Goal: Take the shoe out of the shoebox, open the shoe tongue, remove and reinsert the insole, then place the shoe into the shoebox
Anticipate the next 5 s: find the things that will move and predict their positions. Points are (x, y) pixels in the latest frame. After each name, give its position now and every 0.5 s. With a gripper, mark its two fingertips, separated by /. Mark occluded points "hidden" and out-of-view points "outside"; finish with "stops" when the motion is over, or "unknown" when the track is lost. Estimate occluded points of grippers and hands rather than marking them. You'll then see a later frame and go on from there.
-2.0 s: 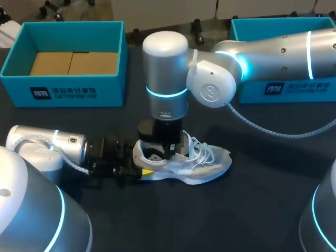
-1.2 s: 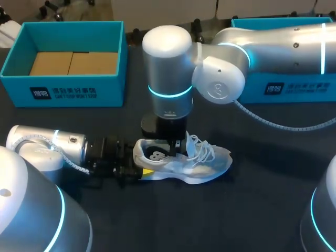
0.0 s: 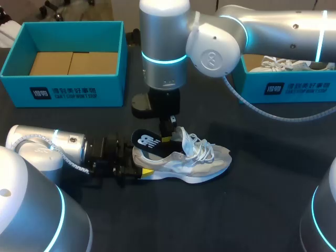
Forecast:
black insole with white logo: (172, 150) (168, 148) (165, 146) stops
robot's right gripper: (166, 141)/(166, 141) (157, 136)/(157, 136) (160, 137)/(157, 127) (165, 139)/(161, 122) (157, 140)/(155, 125) (155, 138)/(154, 132) (155, 139)/(154, 133) (157, 140)/(156, 134) (151, 144)/(149, 139) (149, 149)/(147, 145) (149, 147)/(148, 144)

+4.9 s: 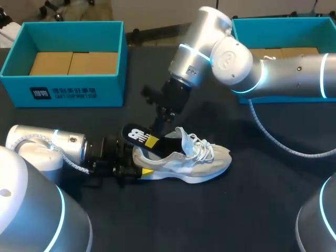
black insole with white logo: (164, 145) (162, 139) (160, 132) (159, 126) (158, 113) (158, 105) (161, 89) (180, 60) (185, 51) (190, 42) (196, 36)
robot's right gripper: (148, 147)/(147, 145) (150, 143)/(149, 141) (143, 135)/(143, 135) (141, 112)/(141, 112) (142, 88)/(141, 87) (143, 88)/(142, 88) (149, 71)/(149, 70) (169, 42)/(169, 41) (173, 42)/(172, 41) (177, 18)/(177, 18) (183, 10)/(182, 10)

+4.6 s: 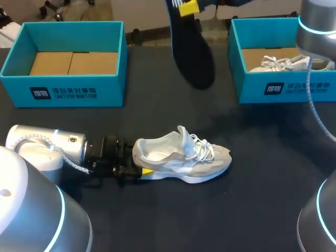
black insole with white logo: (191, 40) (198, 35) (205, 30) (215, 40) (206, 57) (206, 69) (212, 79) (213, 83) stops
robot's left gripper: (153, 151)/(153, 171) (153, 151)/(153, 170) (153, 151)/(153, 171) (153, 151)/(153, 170) (153, 151)/(153, 170) (153, 151)/(153, 170) (153, 151)/(153, 170) (153, 151)/(153, 170) (153, 150)/(153, 171) (149, 147)/(146, 170) (148, 145)/(144, 168)
robot's right gripper: (180, 12)/(179, 12) (183, 10)/(183, 10) outside (205, 0)/(204, 1) (198, 19)/(198, 20) (201, 35)/(201, 36) (204, 47)/(205, 47) (205, 51)/(205, 52) stops

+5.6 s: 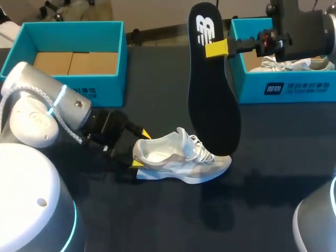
white and beige sneaker: (182, 159) (182, 159) (182, 159) (182, 159) (182, 159) (182, 159) (182, 159) (182, 158) (182, 158) (183, 155) (184, 152)
robot's left gripper: (148, 141)/(142, 165) (149, 139)/(143, 163) (148, 136)/(143, 160) (147, 134)/(143, 159) (146, 135)/(144, 161) (148, 132)/(147, 157) (161, 123)/(160, 146) (173, 131)/(171, 152) (174, 141)/(173, 150) (175, 141)/(174, 142) (186, 137)/(185, 138)

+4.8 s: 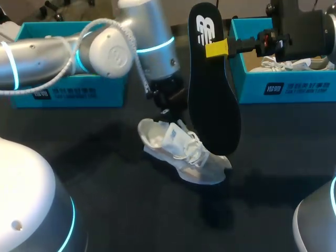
white and beige sneaker: (184, 152) (183, 151) (183, 149) (175, 144) (175, 150) (176, 157) (176, 163) stops
black insole with white logo: (214, 84) (214, 84) (214, 84) (214, 84) (214, 84) (214, 84) (214, 84) (218, 77) (241, 66) (268, 69) (276, 66)
robot's left gripper: (181, 137)/(180, 138) (188, 136)/(186, 137) (185, 135)/(184, 135) (183, 134)/(182, 133) (183, 141)/(181, 140) (184, 151)/(183, 150) (195, 154)/(184, 151) (214, 132)/(187, 128) (222, 103)/(192, 106) (219, 72)/(188, 82) (210, 51)/(178, 67)
robot's right gripper: (206, 52)/(206, 53) (206, 52)/(206, 53) (206, 52)/(206, 53) (206, 52)/(206, 53) (206, 52)/(206, 53) (206, 52)/(206, 53) (206, 52)/(206, 53) (212, 40)/(212, 40) (246, 31)/(246, 32) (275, 36)/(275, 36) (279, 33)/(279, 33)

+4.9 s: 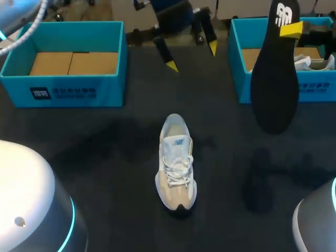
black insole with white logo: (277, 67) (275, 62) (273, 58) (269, 58) (250, 51) (237, 43) (229, 41) (225, 41) (220, 41) (215, 41) (209, 45)
robot's left gripper: (211, 54)/(179, 69) (204, 47)/(174, 68) (203, 46)/(177, 71) (197, 34)/(179, 62) (191, 28)/(181, 57) (195, 30)/(191, 58) (211, 32)/(208, 55) (222, 36)/(220, 48) (225, 40)/(224, 42) (216, 39)/(215, 41) (209, 43)/(208, 45)
robot's right gripper: (280, 33)/(280, 34) (273, 27)/(273, 28) (277, 24)/(277, 24) (271, 28)/(271, 29) (247, 23)/(247, 24) (231, 16)/(230, 16) (220, 15)/(220, 15) (217, 15)/(217, 15) (218, 10)/(217, 19) (235, 13)/(230, 41) (258, 29)/(252, 57)

